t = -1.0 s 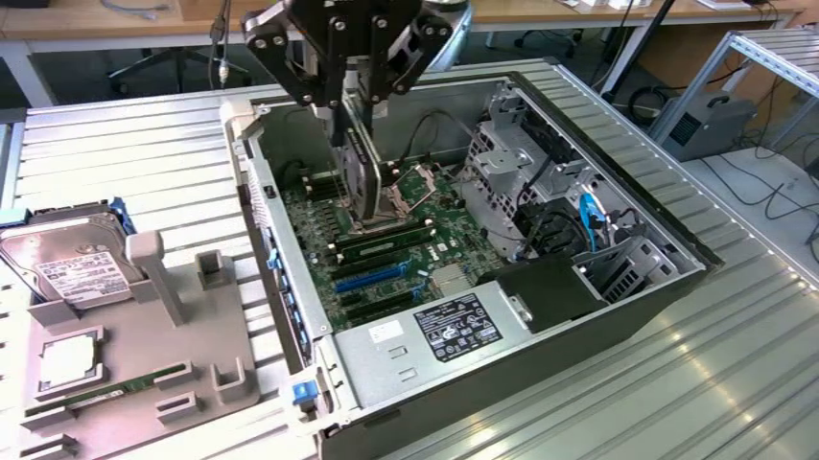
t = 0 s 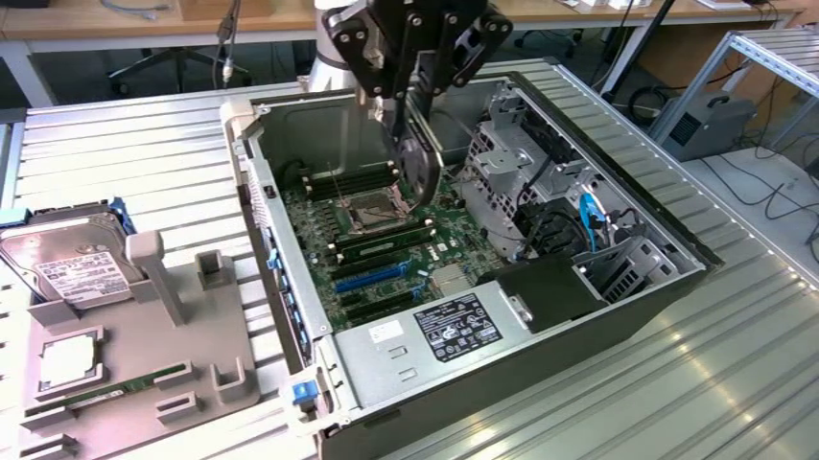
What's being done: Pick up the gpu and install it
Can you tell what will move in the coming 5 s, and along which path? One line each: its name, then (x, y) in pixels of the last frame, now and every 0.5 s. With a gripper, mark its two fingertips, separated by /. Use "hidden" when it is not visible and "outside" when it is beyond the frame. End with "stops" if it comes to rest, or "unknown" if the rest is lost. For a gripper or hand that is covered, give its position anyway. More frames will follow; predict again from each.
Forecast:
graphics card: (407, 132) (435, 123) (468, 116) (503, 109) (517, 108) (517, 110) (514, 116) (511, 122) (512, 125) (514, 128) (517, 131)
gripper: (418, 125)/(398, 128) (445, 120)/(427, 123) (484, 113)/(467, 116) (517, 108)/(501, 110) (534, 105)/(518, 107) (534, 106)/(518, 109) (530, 115)/(515, 117) (526, 124)/(511, 127) (521, 135)/(506, 138) (527, 135)/(512, 137) (539, 133)/(525, 136)

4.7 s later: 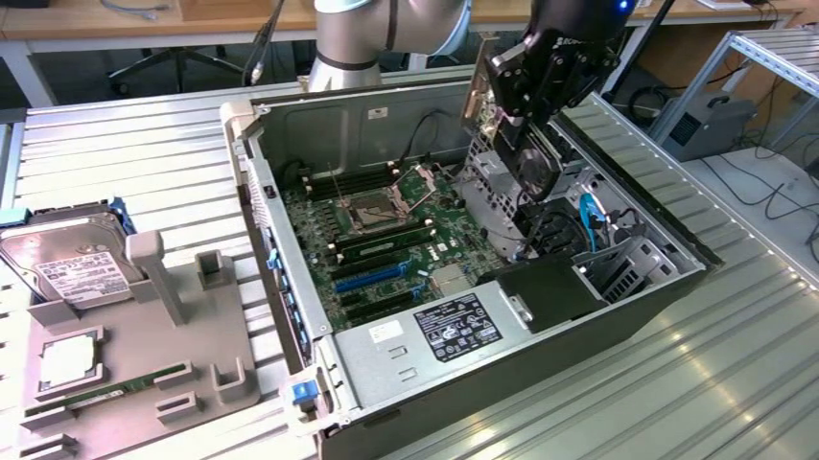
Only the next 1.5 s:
gripper: (534, 134)/(520, 136) (539, 136)/(525, 139) (535, 146)/(521, 149) (533, 151)/(519, 153)

